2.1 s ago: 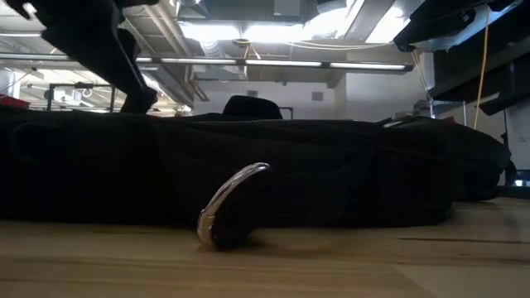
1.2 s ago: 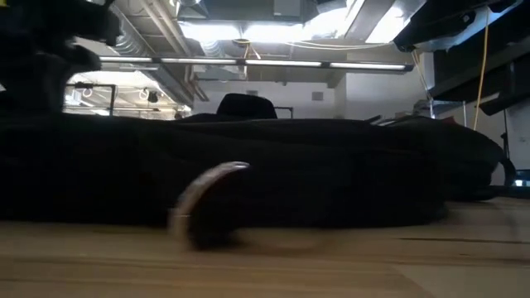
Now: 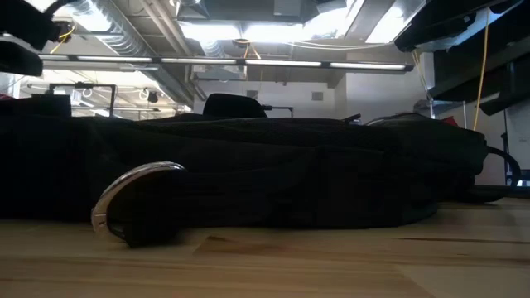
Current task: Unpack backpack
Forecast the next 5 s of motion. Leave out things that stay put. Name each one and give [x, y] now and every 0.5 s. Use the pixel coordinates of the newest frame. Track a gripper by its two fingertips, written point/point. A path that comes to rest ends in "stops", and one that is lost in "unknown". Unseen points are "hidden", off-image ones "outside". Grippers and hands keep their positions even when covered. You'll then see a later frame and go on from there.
black backpack: [220, 169] [220, 169] [220, 169] [220, 169] [218, 169] [216, 169] [216, 168] [209, 166] [204, 165] stops
robot's left gripper: outside [142, 63]/[123, 55] [281, 55]/[272, 54] [327, 56]/[321, 58] [315, 76]/[307, 78] [325, 72]/[321, 72] [340, 74]/[334, 74] [323, 99]/[310, 99] [324, 117]/[304, 114] [325, 140]/[304, 136] [326, 130]/[307, 126]
robot's right gripper: [414, 27]/[398, 46] [440, 51]/[411, 71] [516, 104]/[460, 127] [526, 121]/[492, 155] [433, 112]/[437, 162] [407, 138]/[410, 161] [406, 148]/[406, 149] [375, 124]/[375, 124] [365, 111]/[365, 112] stops

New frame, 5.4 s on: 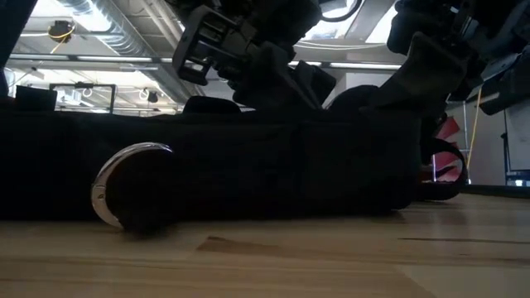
robot's left gripper: [322, 125]/[319, 124] [324, 131]/[320, 130] [320, 133]/[313, 132] [320, 139]/[304, 137] [303, 139]/[300, 139] [302, 125]/[302, 125] [291, 107]/[291, 107] [288, 111]/[288, 111] [293, 114]/[293, 114] [333, 94]/[322, 101] [335, 109]/[320, 127]
robot's right gripper: [365, 111]/[364, 113] [365, 112]/[365, 113] [365, 112]/[365, 113] [365, 112]/[365, 113] [365, 112]/[365, 113] [366, 113]/[366, 115] [366, 126]/[366, 126] [376, 130]/[376, 130] [393, 134]/[393, 135] [392, 131]/[392, 132] [390, 127]/[390, 128]

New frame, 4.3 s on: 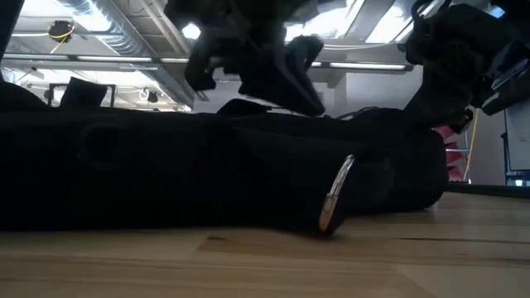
black backpack: [214, 166] [213, 166] [212, 166] [212, 167] [212, 167] [212, 167] [212, 166] [212, 166] [216, 166] [229, 167] [253, 169]
robot's left gripper: [320, 110]/[316, 111] [335, 105]/[318, 122] [337, 110]/[324, 123] [345, 113]/[335, 123] [342, 136]/[337, 142] [339, 137]/[338, 138] [338, 130]/[338, 130] [336, 114]/[336, 114] [332, 117]/[332, 117] stops
robot's right gripper: [392, 132]/[392, 133] [390, 128]/[390, 128] [389, 127]/[389, 128] [389, 126]/[389, 127] [386, 122]/[386, 123] [386, 121]/[386, 122] [385, 121]/[385, 122] [387, 126]/[387, 126] [393, 131]/[393, 131] [407, 131]/[407, 131] [431, 139]/[431, 139]

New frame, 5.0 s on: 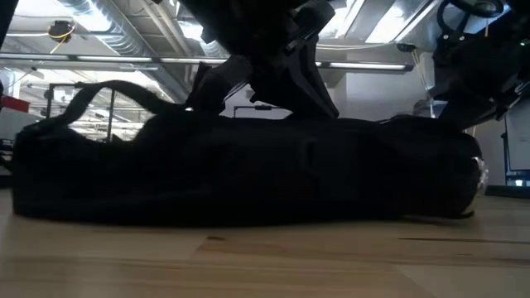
black backpack: [253, 169] [291, 171] [305, 171] [300, 171] [293, 172] [283, 172] [265, 171] [263, 171] [262, 172] stops
robot's left gripper: [331, 117]/[331, 117] [327, 119]/[327, 119] [308, 113]/[308, 113] [245, 126]/[245, 126] [248, 133]/[247, 133] [289, 109]/[273, 122] [296, 97]/[289, 110] [278, 129]/[272, 142] [276, 135]/[270, 149] [277, 134]/[272, 147] [279, 132]/[274, 146]
robot's right gripper: [431, 139]/[431, 139] [452, 149]/[452, 149] [458, 152]/[458, 152] [455, 151]/[455, 151] [453, 150]/[453, 151] [445, 148]/[446, 148] [435, 139]/[435, 139] [428, 135]/[430, 137] [425, 132]/[431, 139] [397, 101]/[405, 110] [394, 69]/[406, 87]

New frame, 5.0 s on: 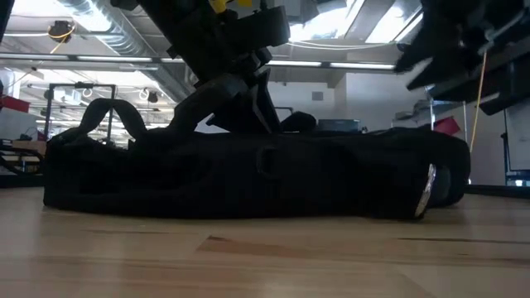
robot's left gripper: [279, 132]/[274, 146] [286, 133]/[282, 145] [286, 133]/[283, 145] [290, 130]/[288, 141] [302, 120]/[302, 130] [323, 115]/[323, 125] [324, 127]/[328, 139] [330, 122]/[336, 133] [339, 143]/[343, 154] [321, 133]/[329, 151] [307, 116]/[314, 138]
robot's right gripper: [394, 69]/[406, 87] [363, 95]/[359, 96] [333, 115]/[331, 104] [347, 143]/[337, 138] [364, 150]/[348, 149] stops

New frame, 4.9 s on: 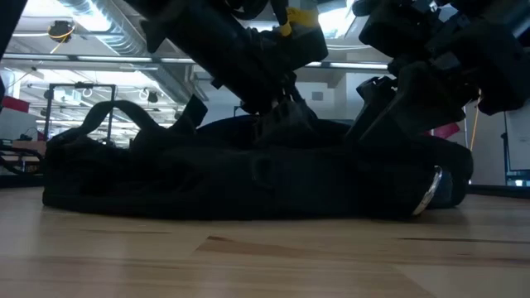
black backpack: [258, 171] [257, 169] [257, 167] [256, 165] [256, 164] [255, 163] [253, 162] [250, 164] stops
robot's left gripper: [309, 119]/[316, 141] [305, 105]/[310, 130] [300, 98]/[307, 122] [296, 95]/[304, 118] [300, 83]/[311, 104] [298, 93]/[306, 112] [301, 97]/[305, 108] [301, 98]/[305, 108] [298, 102]/[302, 112] [301, 95]/[306, 105] [273, 114]/[275, 125]
robot's right gripper: [361, 148]/[346, 148] [361, 149]/[347, 148] [359, 137]/[344, 138] [331, 96]/[319, 99] [328, 118]/[319, 116] [312, 130]/[307, 124] [297, 131]/[298, 124] [293, 139]/[296, 136] [305, 152]/[304, 150] [295, 142]/[297, 139] [286, 128]/[290, 125]

